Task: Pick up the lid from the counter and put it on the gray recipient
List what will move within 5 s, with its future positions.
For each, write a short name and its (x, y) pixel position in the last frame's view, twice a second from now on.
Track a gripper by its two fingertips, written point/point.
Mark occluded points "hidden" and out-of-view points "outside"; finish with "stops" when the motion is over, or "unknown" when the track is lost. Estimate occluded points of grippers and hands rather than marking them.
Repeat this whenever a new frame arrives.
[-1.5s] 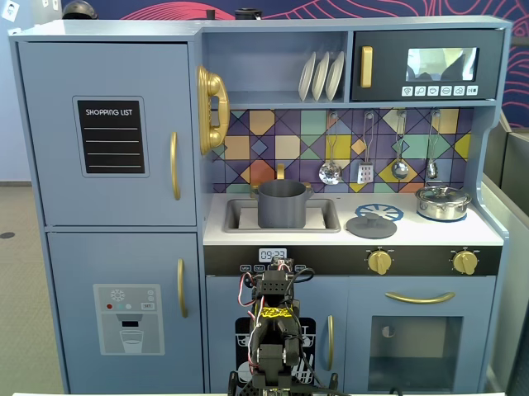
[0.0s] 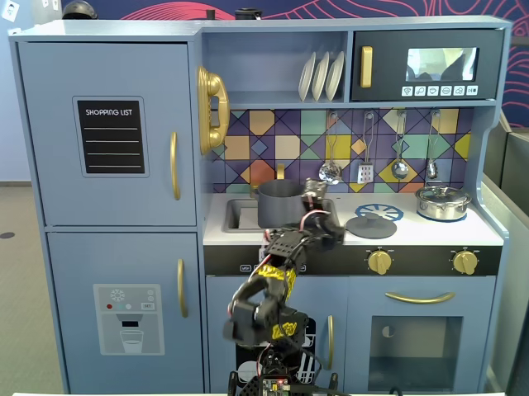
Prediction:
gray pot lid: (371, 227) (371, 227) (371, 227) (371, 227) (374, 227) (372, 219) (350, 193) (312, 174) (284, 179) (283, 184) (283, 186)
black robot gripper: (326, 227)/(341, 232) (343, 223)/(361, 226) (361, 220)/(381, 221) (367, 218)/(388, 218) (368, 219)/(385, 219) (365, 212)/(378, 213) (343, 186)/(356, 187) (306, 167)/(317, 167) (279, 170)/(288, 170) (278, 176)/(289, 176) (276, 179)/(293, 179)

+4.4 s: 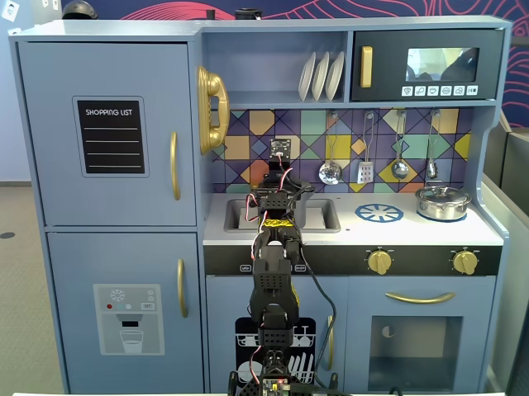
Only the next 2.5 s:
black robot gripper: (279, 176)/(288, 176) (276, 178)/(293, 178) (274, 181)/(295, 181) (275, 227)/(291, 227) (277, 260)/(286, 261) (275, 271)/(282, 271)

